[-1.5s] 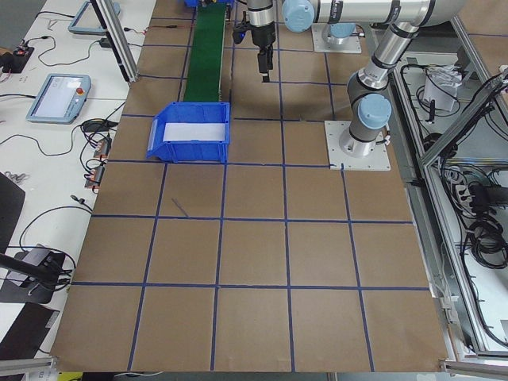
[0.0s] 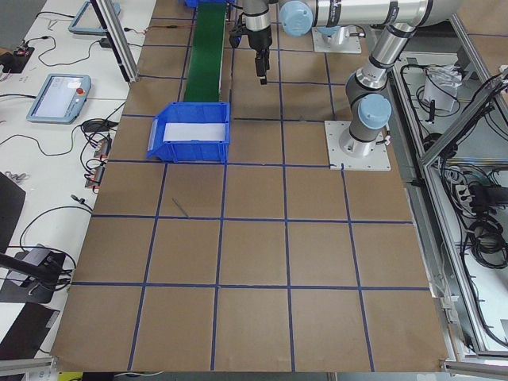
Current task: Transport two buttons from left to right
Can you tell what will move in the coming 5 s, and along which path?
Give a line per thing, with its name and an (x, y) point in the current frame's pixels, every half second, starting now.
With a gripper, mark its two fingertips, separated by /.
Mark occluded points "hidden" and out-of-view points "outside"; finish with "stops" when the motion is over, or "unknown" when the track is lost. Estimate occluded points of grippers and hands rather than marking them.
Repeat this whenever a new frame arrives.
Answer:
robot's left gripper: (263, 85)/(265, 71) (262, 84)/(263, 70) (261, 80)/(260, 64) (258, 86)/(258, 71) (251, 89)/(252, 75) (247, 89)/(248, 76) (243, 86)/(244, 71) stops
robot's right gripper: outside outside outside outside outside outside outside outside outside outside (195, 0)/outside

